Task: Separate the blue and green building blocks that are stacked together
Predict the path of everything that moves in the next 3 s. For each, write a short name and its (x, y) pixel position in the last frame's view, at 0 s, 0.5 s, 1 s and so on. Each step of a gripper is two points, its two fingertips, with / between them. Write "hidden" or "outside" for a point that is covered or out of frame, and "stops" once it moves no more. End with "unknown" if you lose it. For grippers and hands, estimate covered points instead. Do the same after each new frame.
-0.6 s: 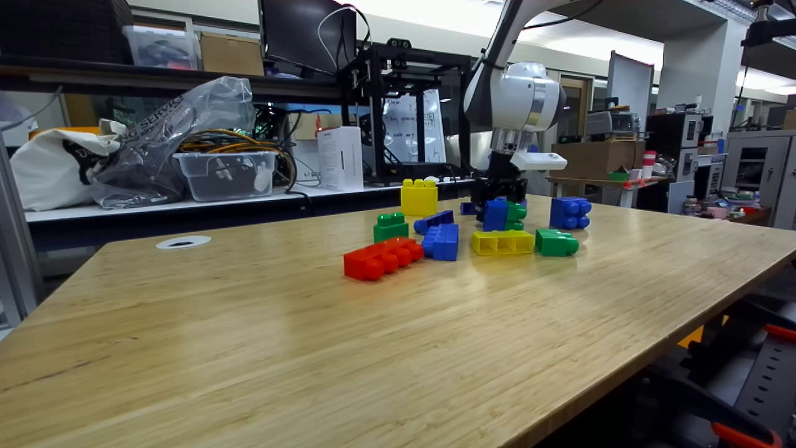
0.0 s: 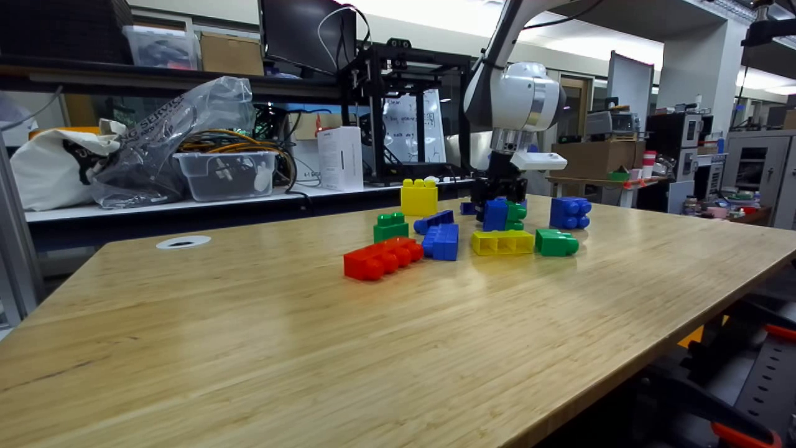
gripper: (507, 217)/(483, 220) (507, 217)/(482, 221) (500, 215)/(477, 217) (503, 216)/(479, 218) (492, 176)/(470, 178) (486, 152)/(464, 151) (488, 142)/(466, 139)

